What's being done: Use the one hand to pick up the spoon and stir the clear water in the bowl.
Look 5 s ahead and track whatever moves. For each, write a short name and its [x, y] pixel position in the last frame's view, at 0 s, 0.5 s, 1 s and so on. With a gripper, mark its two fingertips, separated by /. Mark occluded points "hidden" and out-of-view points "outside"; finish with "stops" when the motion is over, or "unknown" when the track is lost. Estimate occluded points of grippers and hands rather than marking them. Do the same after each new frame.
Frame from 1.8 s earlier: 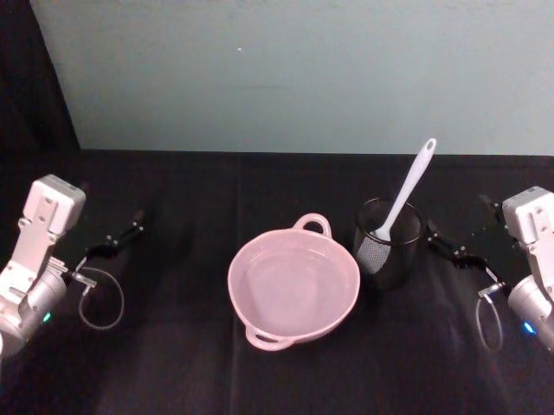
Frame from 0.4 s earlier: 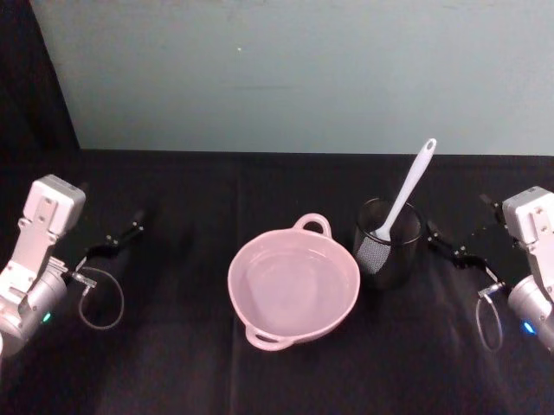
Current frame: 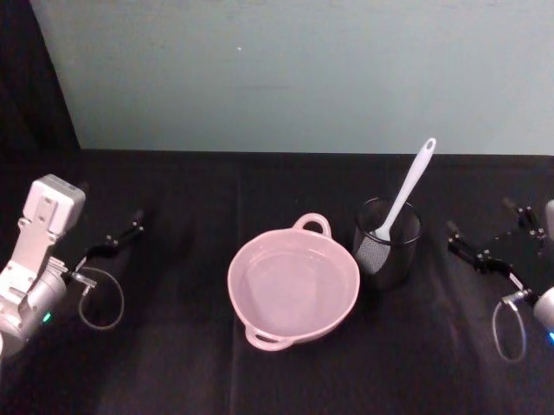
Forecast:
light gray silicone spatula: [397, 207] [397, 207] [397, 207] [397, 207] [395, 207] [396, 203] [396, 200] [398, 183] [401, 163] [401, 147] [391, 149]
robot's right gripper: [450, 230]/[503, 207] [430, 212]/[476, 200] [407, 173]/[435, 176] [401, 160]/[423, 168] [399, 161]/[415, 165] [407, 158]/[414, 159] [413, 155]/[417, 154] [413, 118]/[418, 115] [412, 95]/[417, 91] stops

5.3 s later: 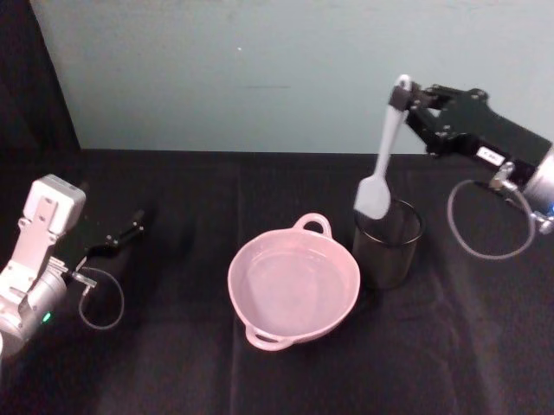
light gray silicone spatula: [385, 150] [335, 186] [293, 229] [279, 240] [289, 224] [298, 234] [279, 244] [274, 236] [302, 223] [305, 232] [274, 253]
robot's right gripper: [395, 99]/[400, 95] [319, 142]/[324, 137] [285, 199]/[289, 192] [263, 212]/[267, 206] [287, 185]/[291, 180] [306, 193]/[311, 187] [270, 217]/[275, 211] [265, 199]/[270, 194] [311, 179]/[316, 174] [304, 202]/[309, 197] [271, 217]/[276, 211]

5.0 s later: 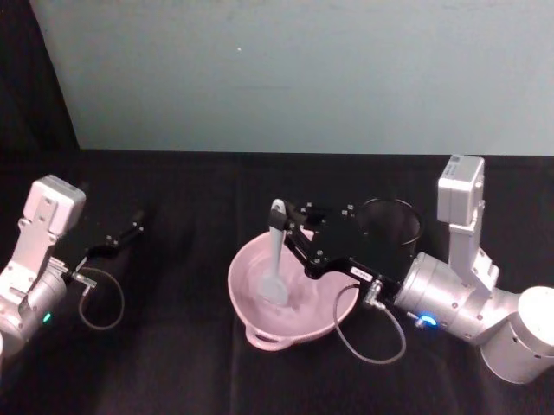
light gray silicone spatula: [275, 254] [280, 242] [308, 232] [296, 247] [293, 245] [305, 228] [303, 223] [286, 234] [270, 244] [290, 231] [318, 230]
robot's right gripper: [272, 218]/[277, 212] [276, 197]/[281, 192] [317, 185]/[322, 180] [299, 214]/[304, 208] [270, 218]/[275, 212] [287, 193]/[292, 188] [326, 182]/[331, 178] [292, 217]/[297, 211] [262, 214]/[267, 209] [290, 191]/[295, 186] [325, 190]/[330, 185]

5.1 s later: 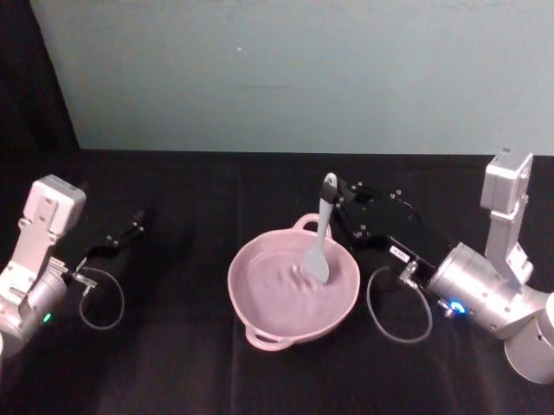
light gray silicone spatula: [322, 230] [282, 262] [273, 248] [302, 227] [315, 235] [306, 241] [299, 234] [292, 227] [308, 232] [270, 262] [265, 251]
robot's right gripper: [324, 193]/[329, 188] [284, 224]/[288, 218] [265, 209]/[269, 204] [311, 181]/[316, 176] [322, 193]/[327, 189] [282, 227]/[287, 221] [258, 210]/[263, 205] [296, 185]/[301, 181] [317, 190]/[322, 185] [263, 230]/[267, 224] [257, 207]/[262, 201]

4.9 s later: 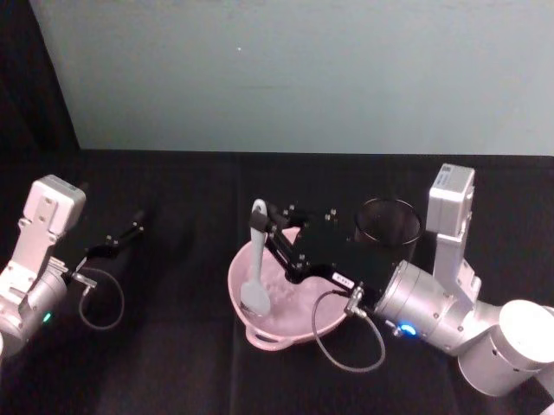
light gray silicone spatula: [257, 260] [297, 215] [336, 170] [376, 147] [388, 168] [387, 190] [392, 202] [394, 207] [395, 210] [396, 213] [405, 214]
robot's right gripper: [254, 220]/[259, 214] [273, 163]/[279, 157] [340, 115]/[346, 109] [385, 100]/[391, 95] [393, 120]/[399, 116] [398, 141]/[403, 138] [407, 152]/[412, 150] [413, 156]/[418, 154] [414, 160]/[419, 158] [414, 163]/[420, 162] [415, 178]/[437, 175]

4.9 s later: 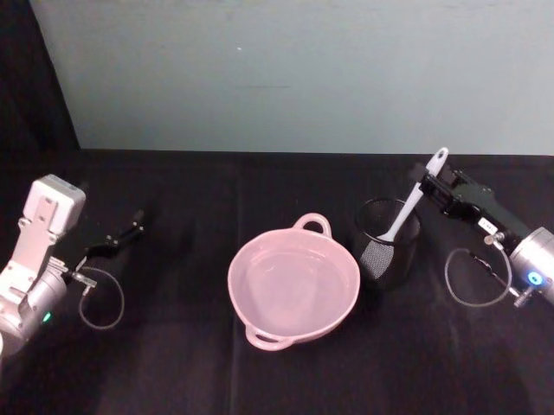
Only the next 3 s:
robot's right gripper: [416, 175]/[435, 172] [415, 189]/[446, 182] [454, 202]/[500, 183] [458, 223]/[506, 196] [452, 231]/[497, 205] stops

